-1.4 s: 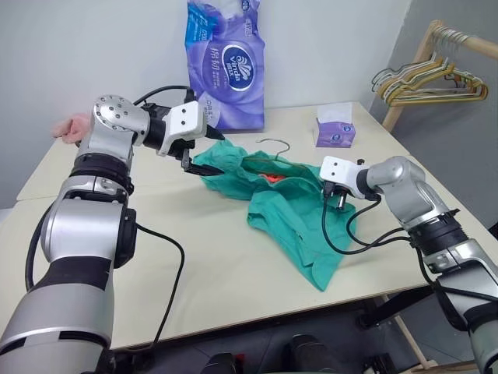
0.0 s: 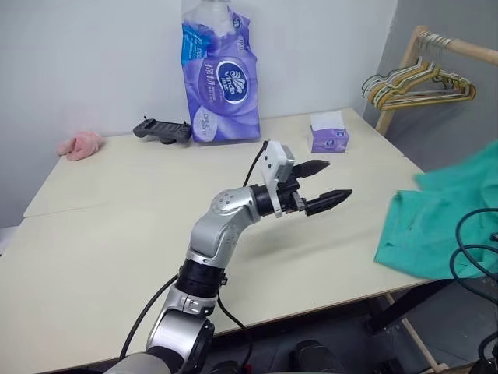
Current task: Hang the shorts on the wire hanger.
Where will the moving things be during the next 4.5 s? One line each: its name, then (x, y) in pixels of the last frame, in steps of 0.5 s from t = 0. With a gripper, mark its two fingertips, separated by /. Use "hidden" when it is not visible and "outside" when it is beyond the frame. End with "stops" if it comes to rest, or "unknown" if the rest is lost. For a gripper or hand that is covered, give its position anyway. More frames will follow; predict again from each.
green shorts: (450, 221) (475, 249) hidden (487, 261) (485, 271) (484, 273) (484, 285) (483, 300) (490, 263) (496, 231)
left gripper: (330, 163)/(352, 191) (383, 166)/(406, 205) (413, 167)/(438, 211) (426, 167)/(449, 214) (411, 140)/(441, 179) (409, 131)/(441, 169) (410, 131)/(442, 169) (410, 131)/(444, 168) (381, 130)/(413, 162) (359, 129)/(391, 157)

